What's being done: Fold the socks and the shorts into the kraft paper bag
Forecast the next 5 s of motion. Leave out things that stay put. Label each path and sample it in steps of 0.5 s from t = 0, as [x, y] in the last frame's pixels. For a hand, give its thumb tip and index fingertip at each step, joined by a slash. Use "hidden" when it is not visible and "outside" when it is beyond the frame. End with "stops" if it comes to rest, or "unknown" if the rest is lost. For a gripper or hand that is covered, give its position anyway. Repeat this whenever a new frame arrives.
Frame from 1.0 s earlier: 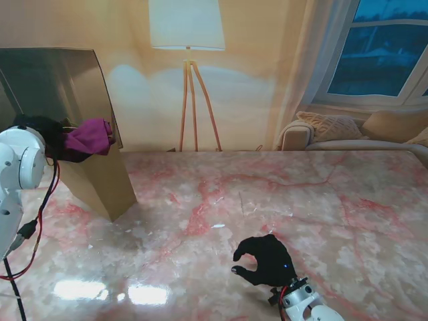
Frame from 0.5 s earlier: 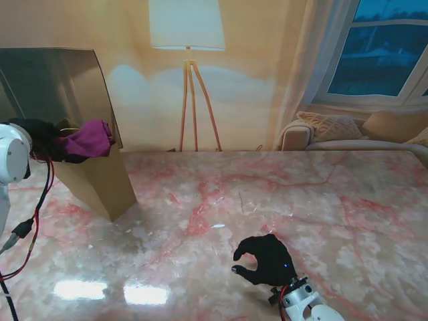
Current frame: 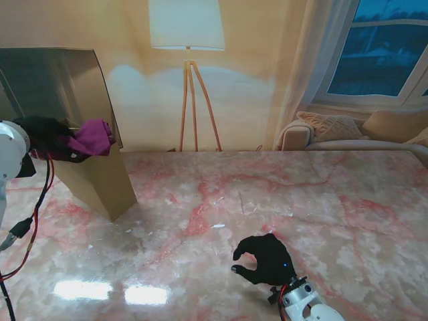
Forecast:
purple shorts: [86, 140] [79, 144] [78, 147] [82, 147] hidden hidden hidden hidden hidden hidden hidden
left black-gloved robot hand: [79, 152]/[75, 137] [74, 151]/[76, 138] [71, 155]/[75, 143] [74, 157]/[79, 145] [79, 155]/[80, 144] [82, 141]/[80, 132] [101, 134]/[97, 124] [131, 155]/[126, 140] [152, 191]/[148, 175] [159, 209]/[157, 193] [163, 222]/[163, 205]
right black-gloved robot hand: [232, 268]/[235, 259] [231, 268]/[234, 259] [231, 268]/[234, 259] [231, 268]/[234, 259] [231, 268]/[234, 259] [231, 266]/[234, 258] [231, 264]/[234, 256] [232, 261]/[234, 252] [234, 257]/[236, 249] [234, 252]/[235, 243] [233, 246]/[232, 234]

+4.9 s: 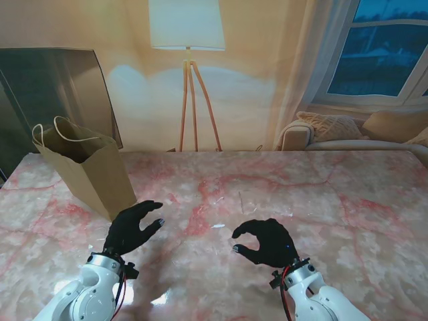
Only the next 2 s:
left black-gloved robot hand: [163, 221]/[163, 205] [165, 227]/[166, 208] [168, 231]/[169, 211] [170, 234]/[170, 214] [170, 236]/[170, 217]
right black-gloved robot hand: [233, 247]/[233, 237] [231, 241]/[228, 224] stops

